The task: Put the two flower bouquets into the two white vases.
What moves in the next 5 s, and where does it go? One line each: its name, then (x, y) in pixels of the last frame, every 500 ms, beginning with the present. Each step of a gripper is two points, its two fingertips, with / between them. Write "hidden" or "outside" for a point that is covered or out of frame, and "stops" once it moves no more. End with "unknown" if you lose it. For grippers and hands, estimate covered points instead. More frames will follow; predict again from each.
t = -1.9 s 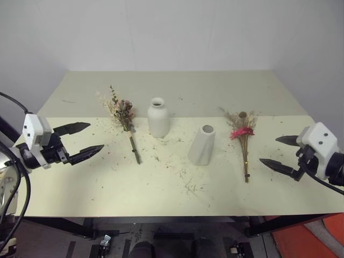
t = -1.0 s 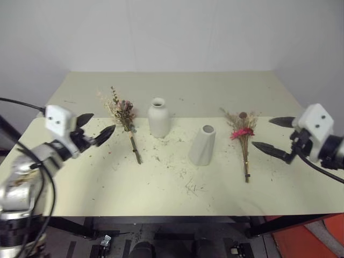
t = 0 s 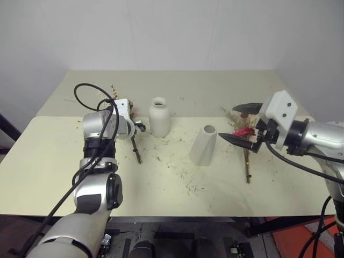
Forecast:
dried bouquet with pale pink roses: (123, 117) (126, 112) (102, 63) (68, 36) (80, 34) (105, 30) (117, 31) (109, 40) (123, 37) (139, 40) (160, 55)
left gripper: (119, 127)/(138, 125) (125, 125)/(133, 124) (114, 86)/(118, 85) (94, 50)/(97, 49) (109, 44)/(111, 43) (132, 48)/(134, 47) (141, 52)/(143, 52) (134, 60)/(136, 60) (146, 63)/(149, 63) (156, 69)/(159, 69) (158, 75)/(169, 78)
right gripper: (232, 109)/(218, 134) (235, 111)/(221, 135) (238, 114)/(223, 137) (241, 115)/(225, 139) (244, 117)/(226, 140) (248, 116)/(229, 139) (252, 117)/(232, 140) (255, 120)/(234, 142) stops

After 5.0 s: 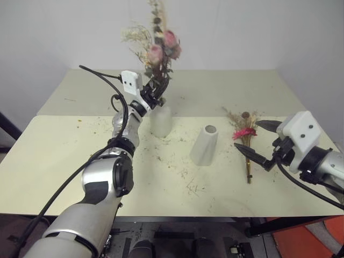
dried bouquet with pale pink roses: (160, 55) (160, 63) (166, 71) (166, 72) (162, 70) (161, 70) (159, 71) stops
dried bouquet with magenta daisies: (243, 135) (243, 135) (243, 135) (243, 135) (243, 135) (253, 115) (296, 35) (293, 24) (266, 36) (242, 47) (235, 60)
left gripper: (158, 75)/(169, 78) (150, 77)/(165, 82) (138, 80)/(153, 88) (129, 105)/(133, 130) (145, 119)/(146, 146) (146, 120)/(149, 146) (145, 116)/(149, 142) (144, 116)/(148, 142) (142, 117)/(147, 142) stops
right gripper: (255, 123)/(233, 143) (254, 122)/(233, 143) (255, 121)/(234, 141) (264, 126)/(243, 139) (249, 124)/(236, 146) (253, 114)/(249, 130) (287, 61)/(283, 62) (272, 51)/(268, 52) (247, 64)/(243, 65) (226, 77)/(222, 78) (223, 88)/(215, 91)

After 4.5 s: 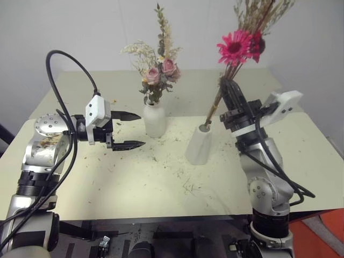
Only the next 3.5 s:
dried bouquet with magenta daisies: (242, 47) (235, 60) (227, 74) (221, 88) (230, 93) (231, 94) (235, 94) (236, 95)
left gripper: (141, 117)/(146, 143) (141, 118)/(146, 143) (141, 118)/(146, 143) (142, 118)/(146, 144) (142, 120)/(146, 144) (126, 125)/(131, 149) (110, 126)/(117, 150) (102, 122)/(110, 147)
right gripper: (226, 77)/(222, 78) (223, 88)/(215, 91) (221, 100)/(207, 104) (220, 109)/(198, 115) (225, 125)/(202, 135) (270, 135)/(248, 155) (295, 136)/(276, 162) (296, 137)/(279, 165)

